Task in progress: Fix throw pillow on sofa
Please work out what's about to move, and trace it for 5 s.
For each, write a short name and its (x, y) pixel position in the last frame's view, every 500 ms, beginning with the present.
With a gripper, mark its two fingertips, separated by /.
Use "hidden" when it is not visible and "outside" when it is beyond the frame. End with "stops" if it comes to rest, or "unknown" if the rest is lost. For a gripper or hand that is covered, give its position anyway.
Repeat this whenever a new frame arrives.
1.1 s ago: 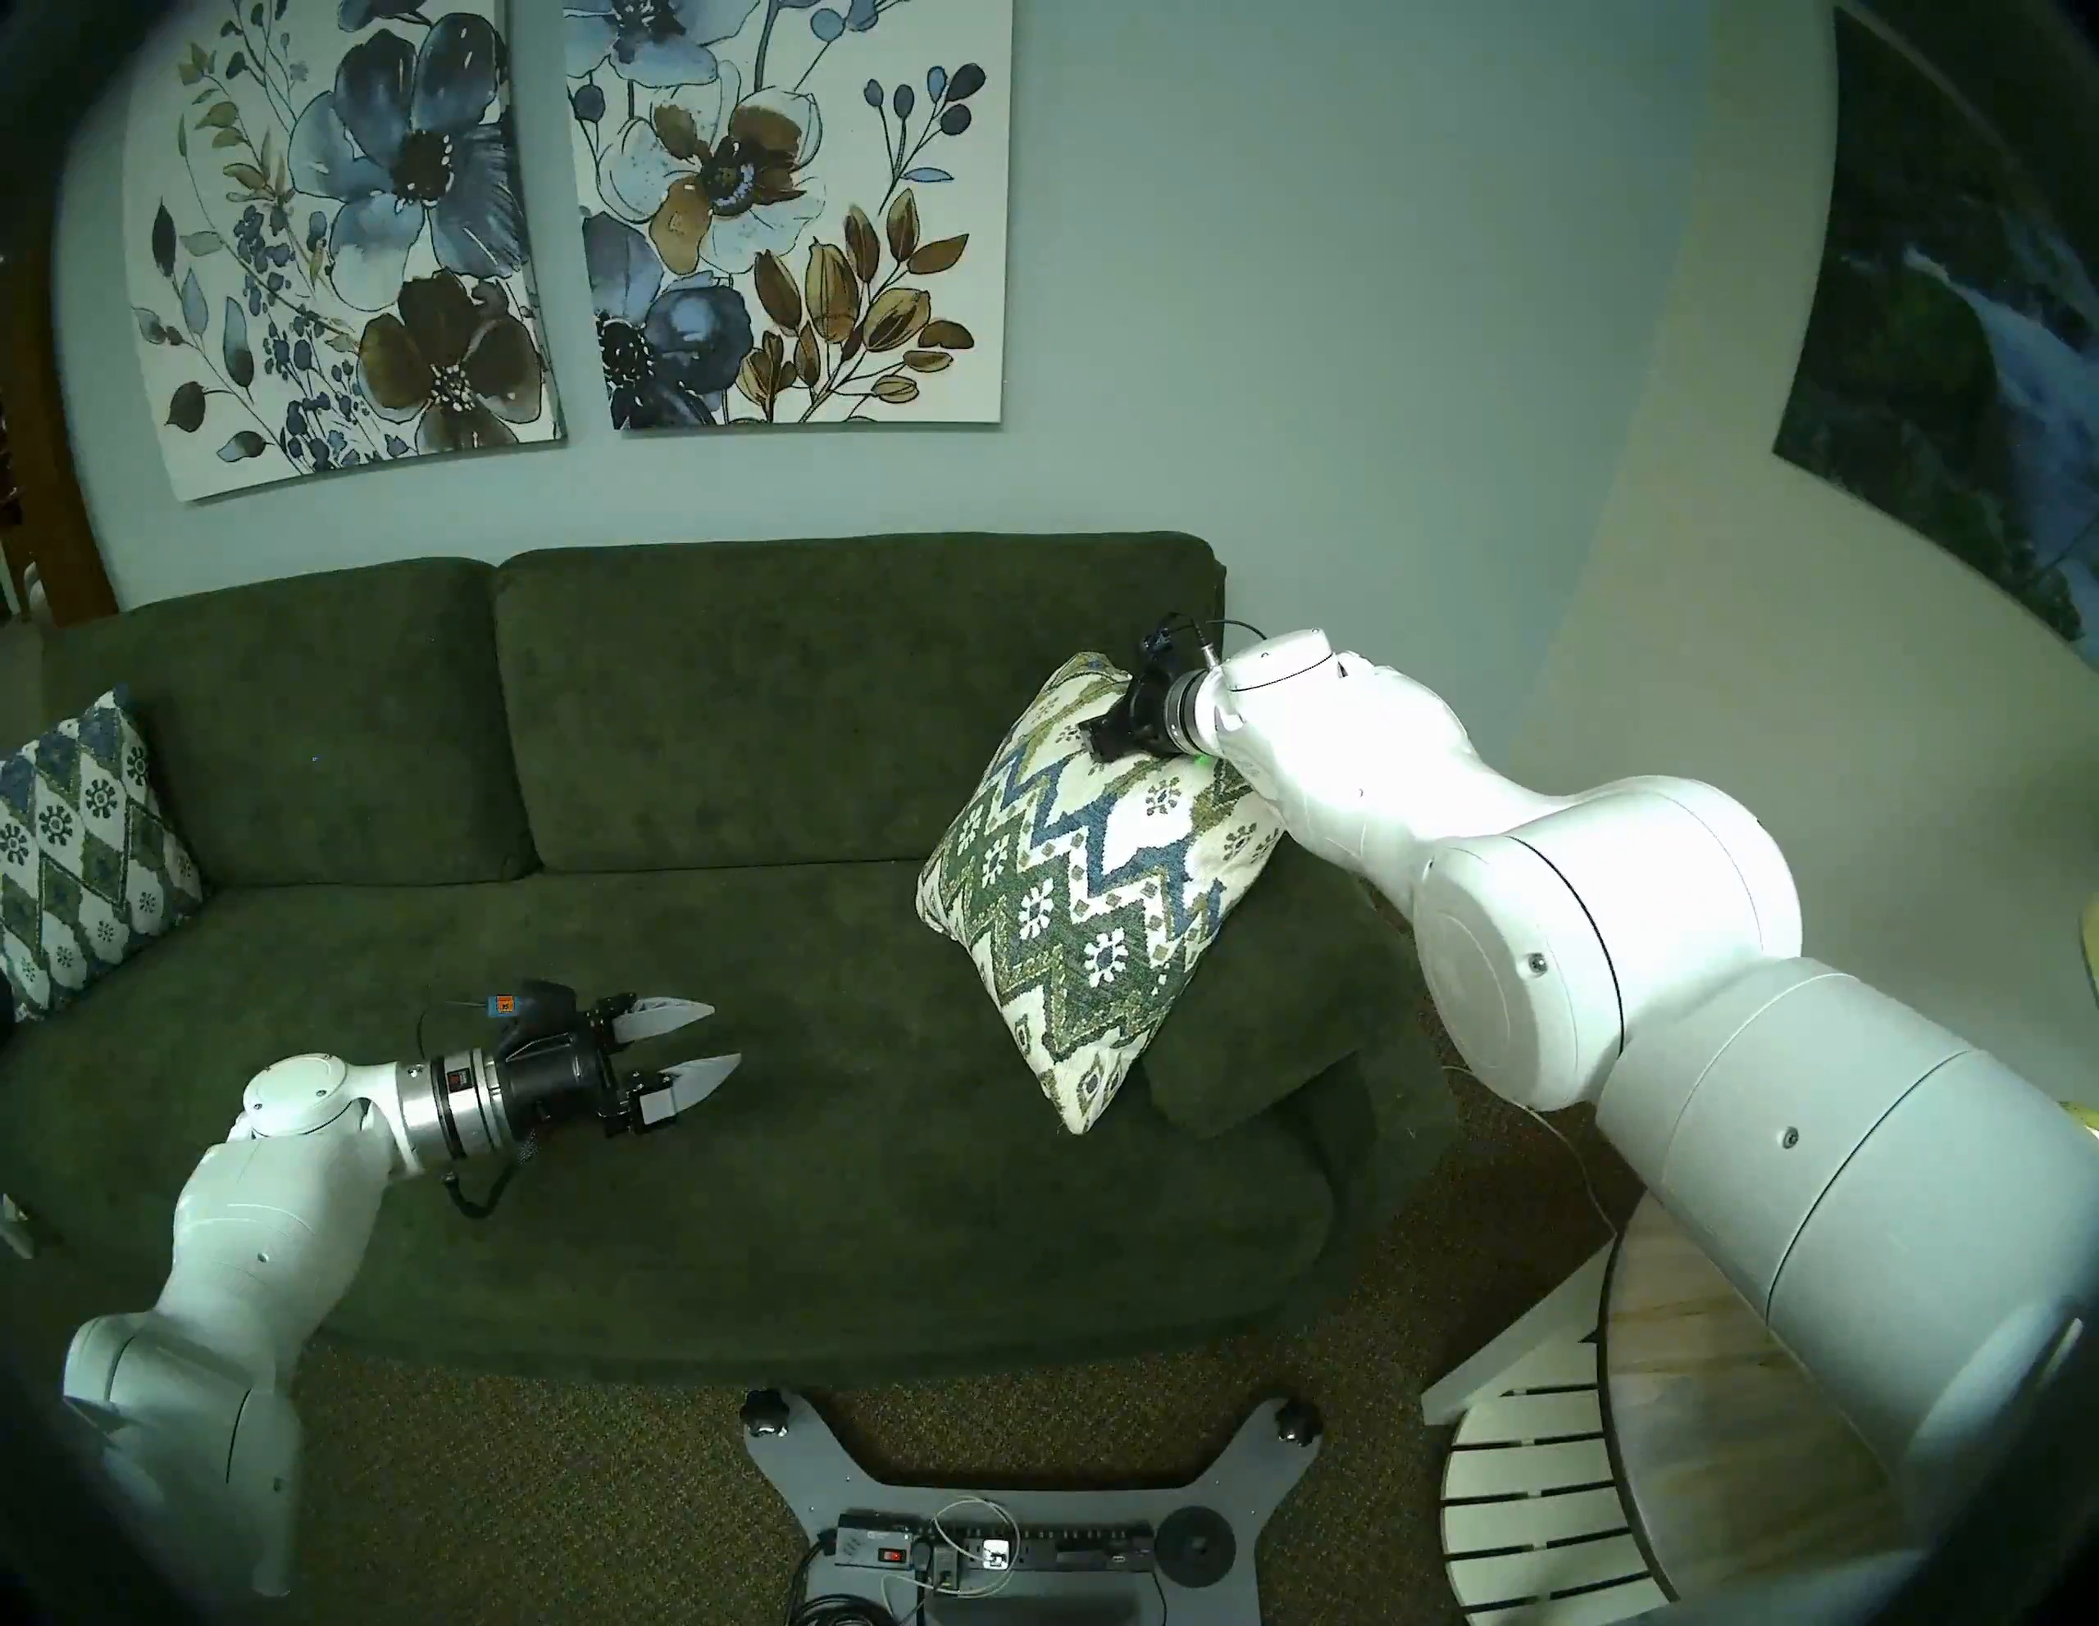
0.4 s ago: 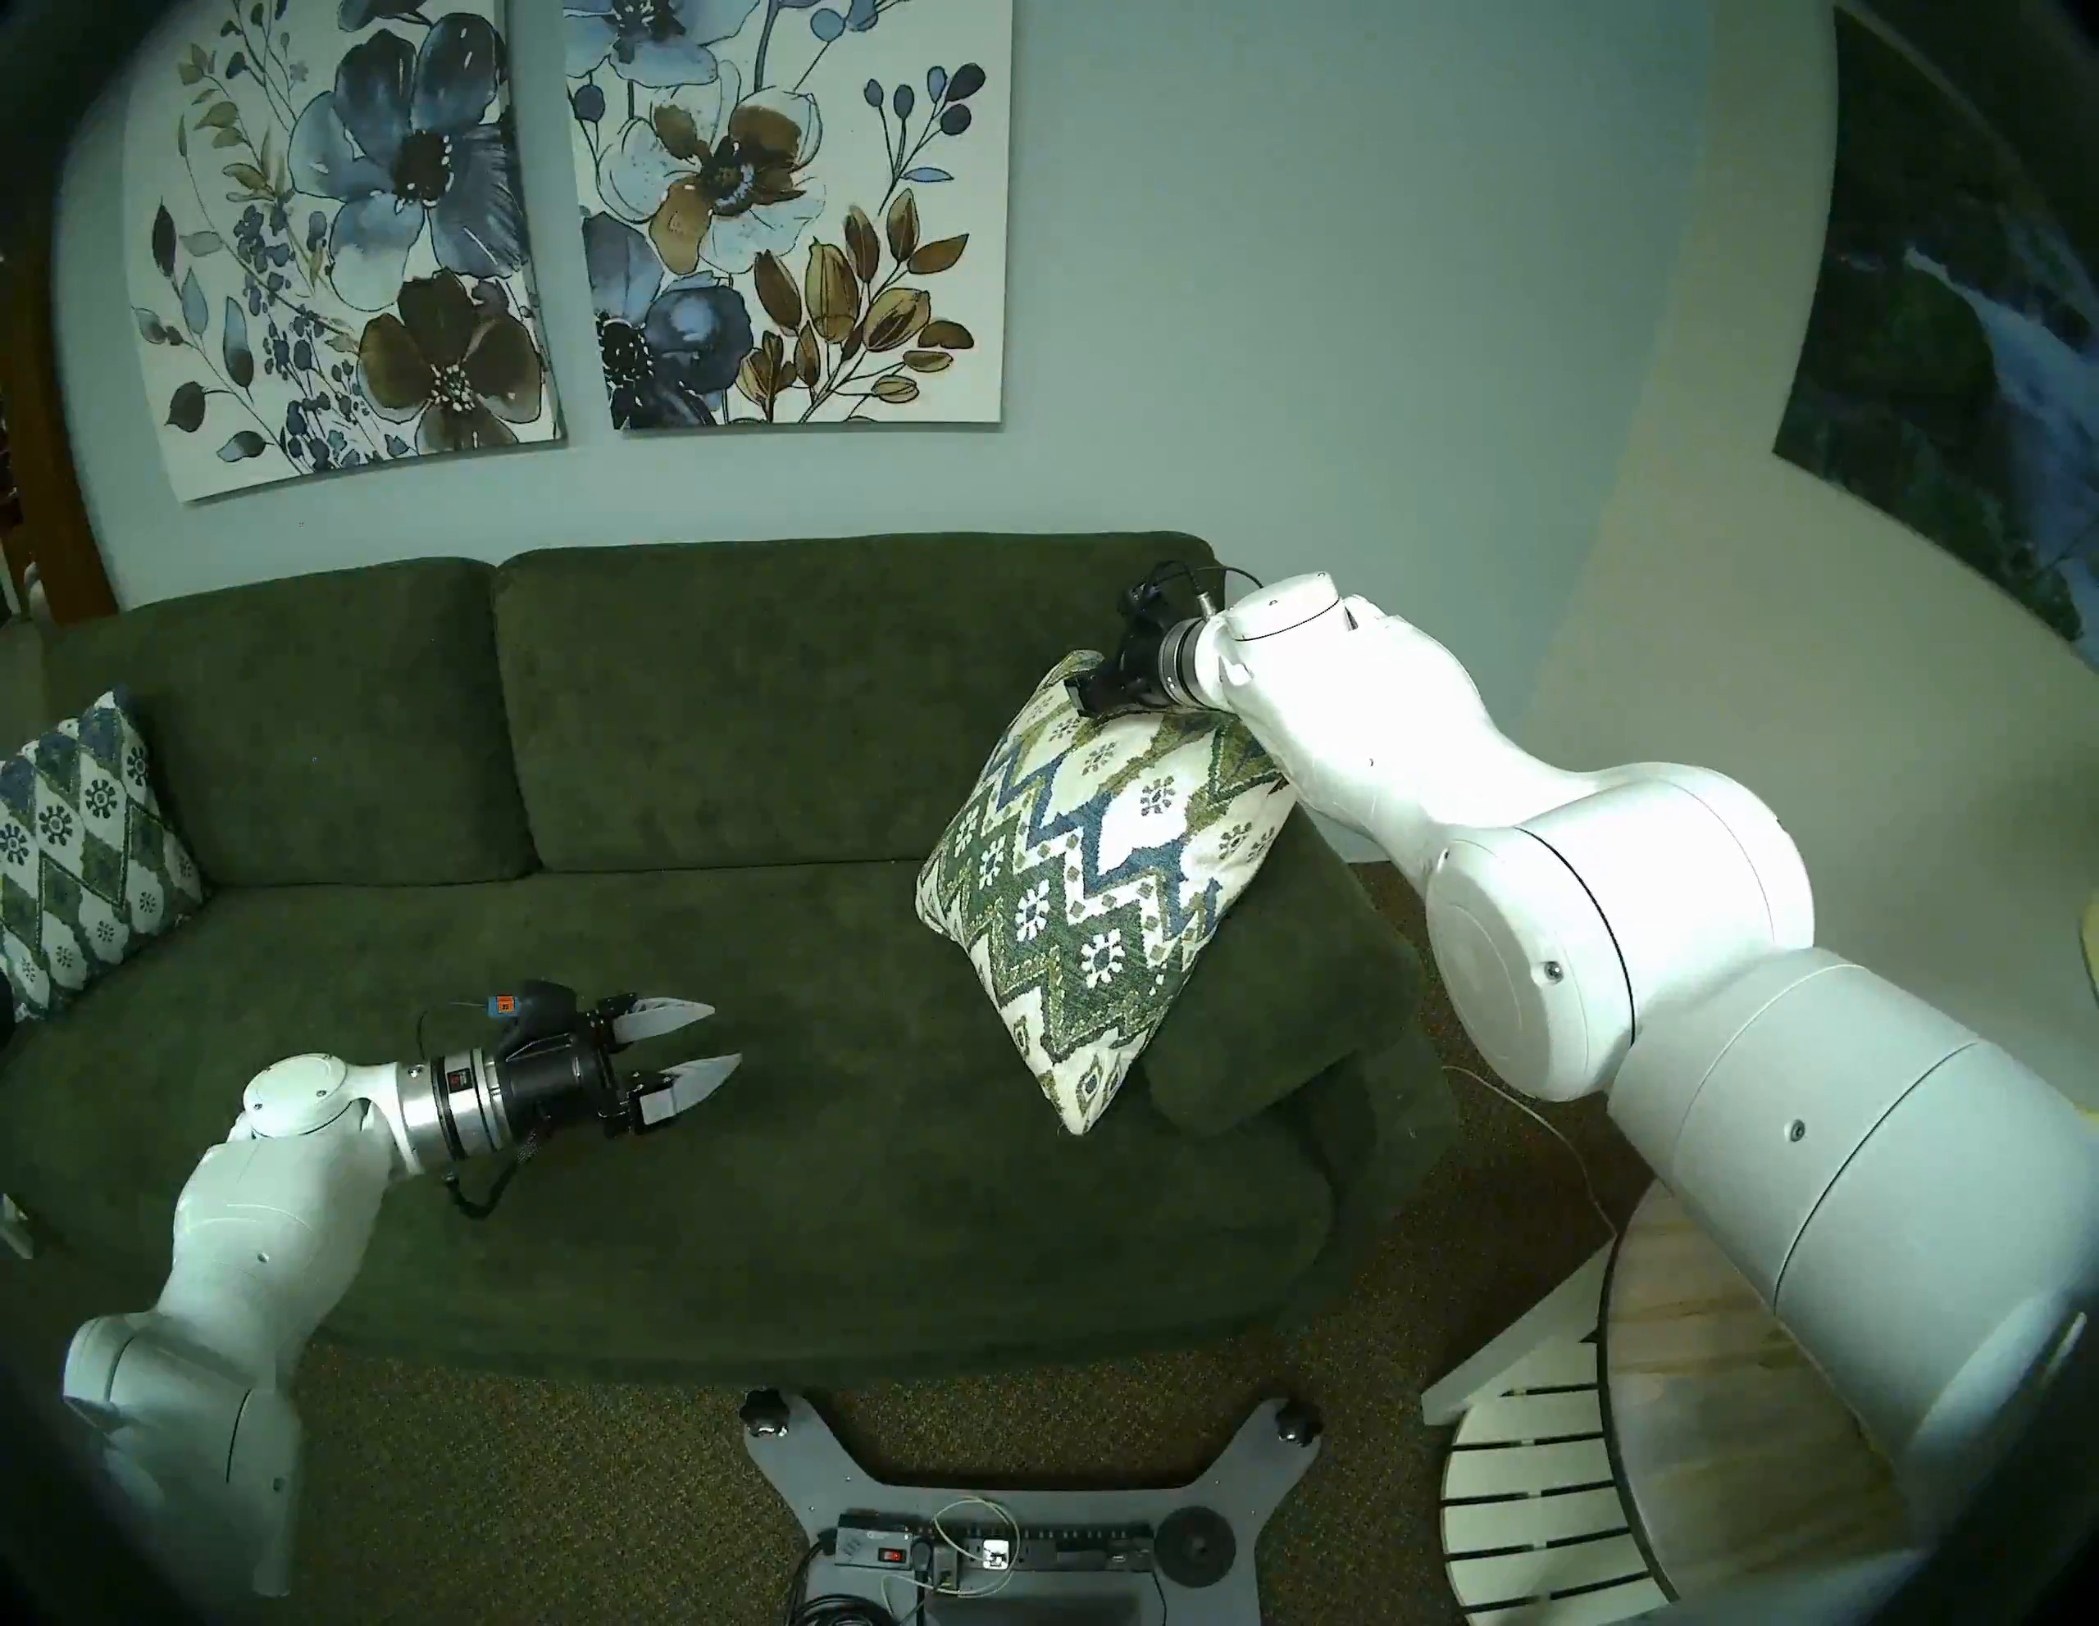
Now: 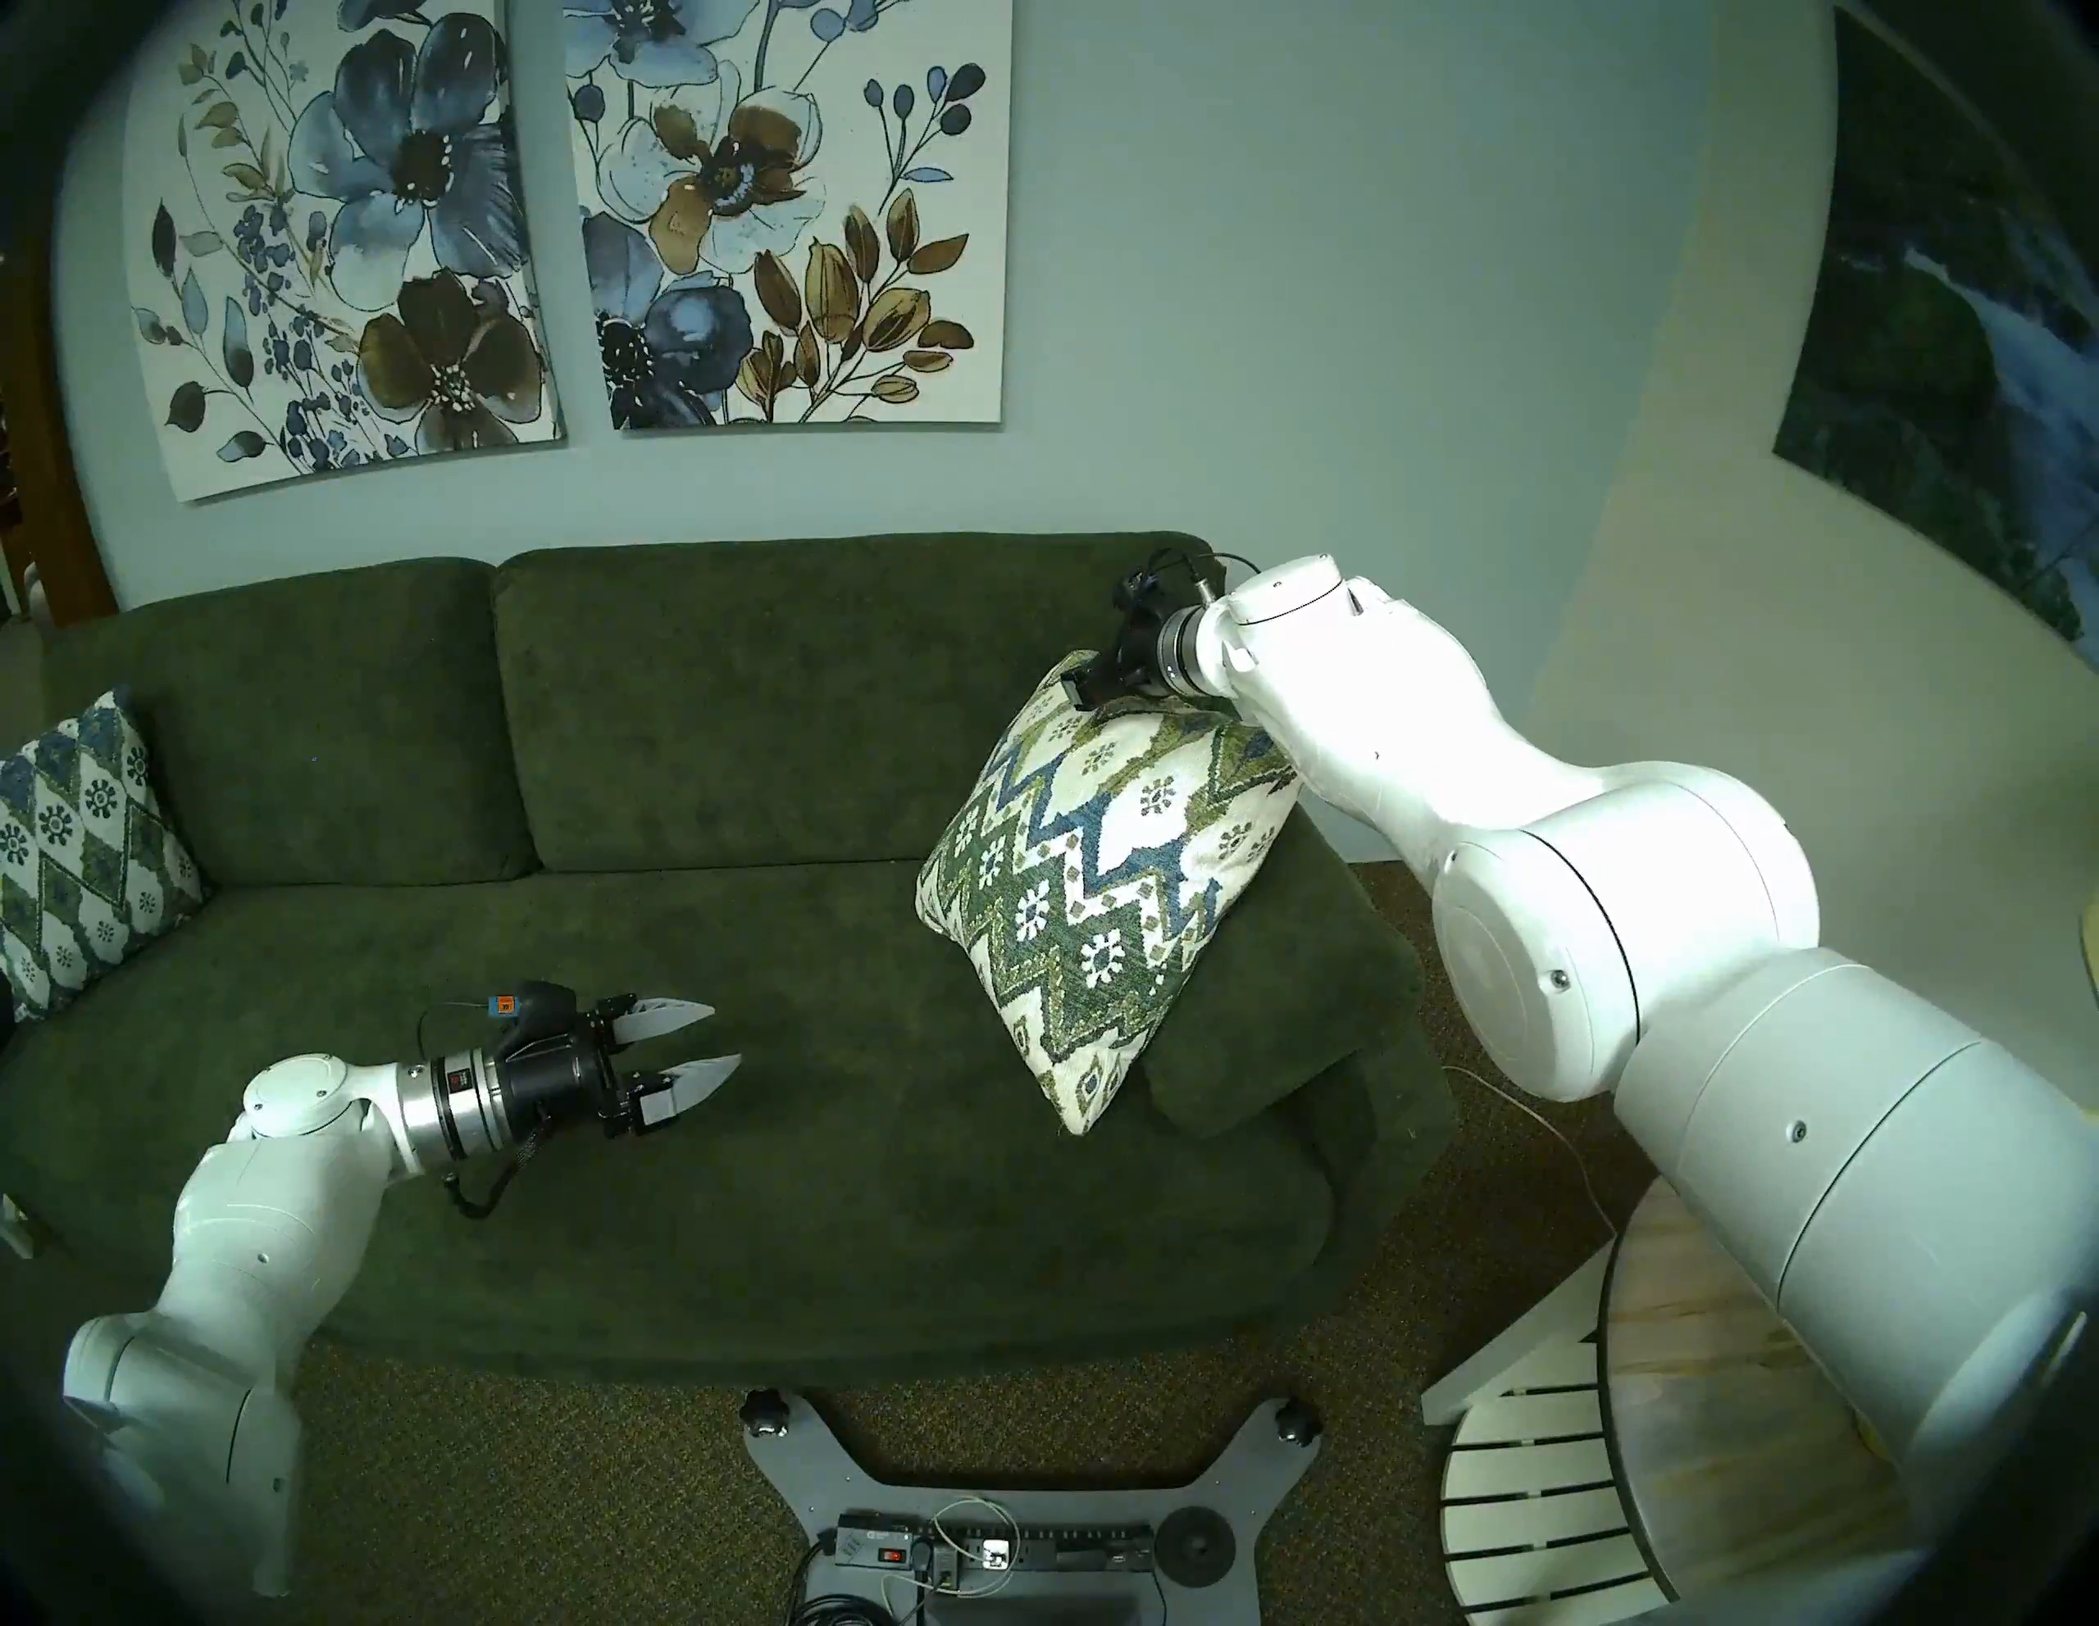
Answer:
robot's right gripper: (1141, 636)/(1081, 671) (1162, 610)/(1101, 647) (1203, 652)/(1145, 689) (1211, 621)/(1155, 664) (1239, 567)/(1182, 617) (1205, 521)/(1147, 579) (1263, 555)/(1198, 608) (1344, 597)/(1271, 641) (1351, 699)/(1273, 737) (1335, 739)/(1255, 775) (1321, 755)/(1242, 791)

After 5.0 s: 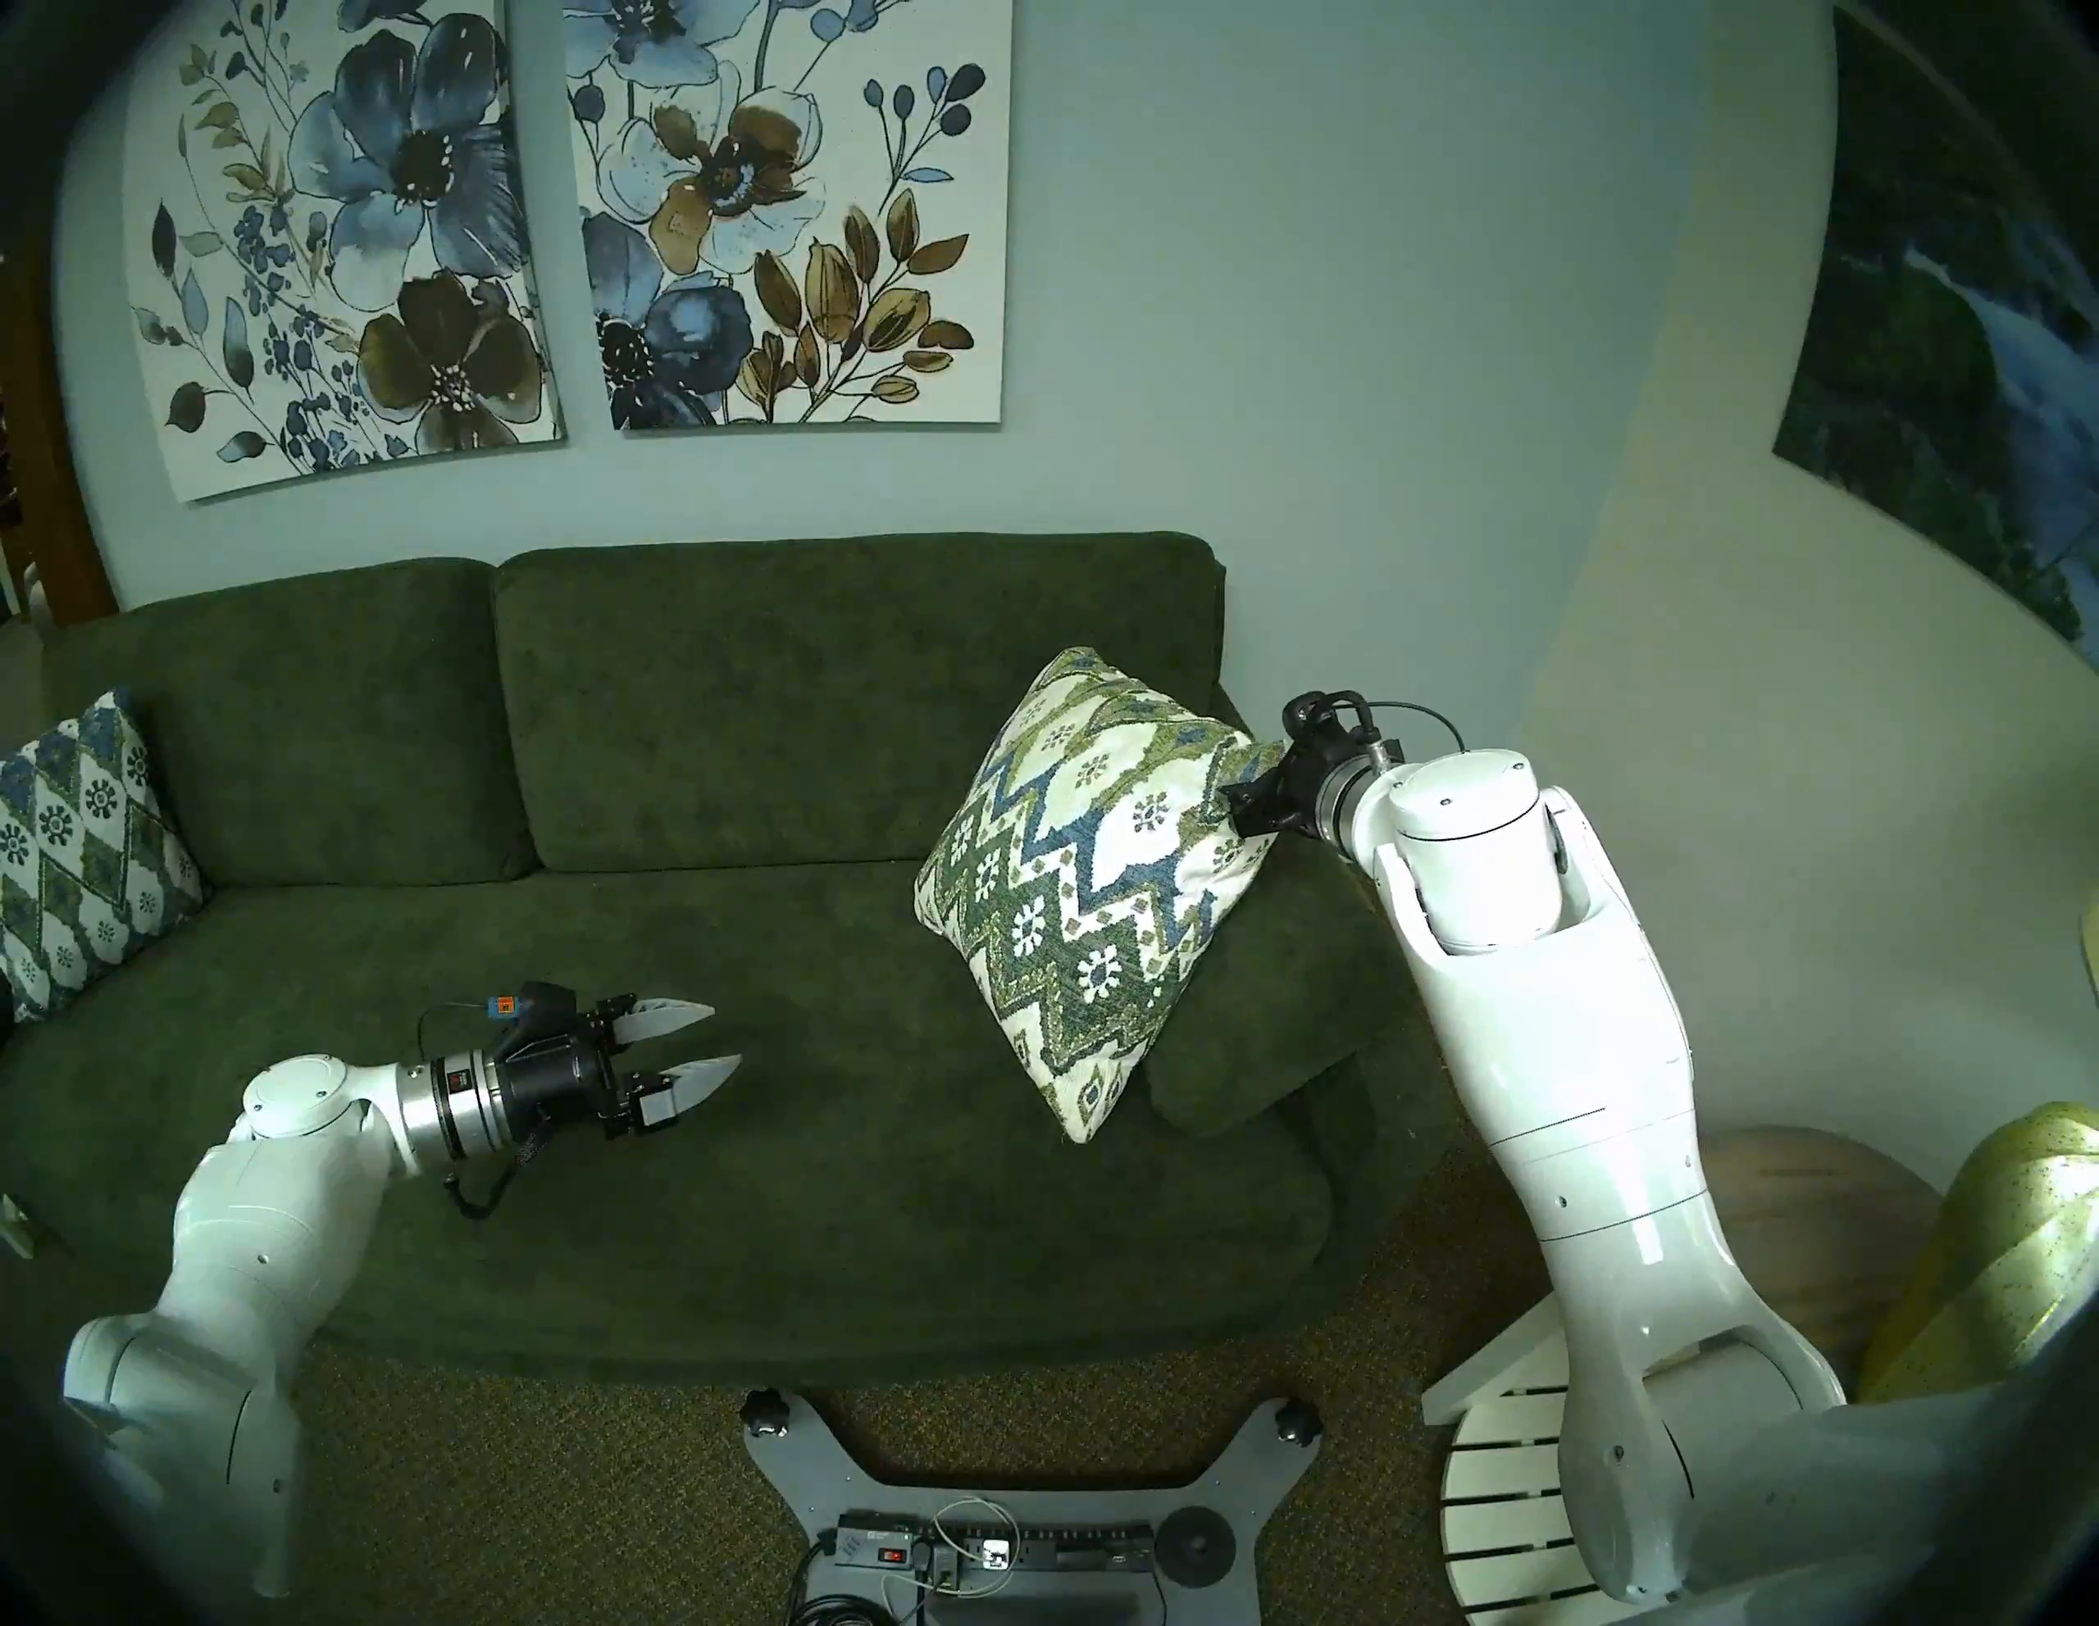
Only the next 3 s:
robot's right gripper: (1321, 755)/(1242, 791) (1366, 619)/(1279, 660) (1284, 654)/(1197, 703) (1156, 738)/(1068, 803) (1144, 876)/(1060, 954) (1306, 988)/(1224, 1048) (1374, 1017)/(1277, 1054)

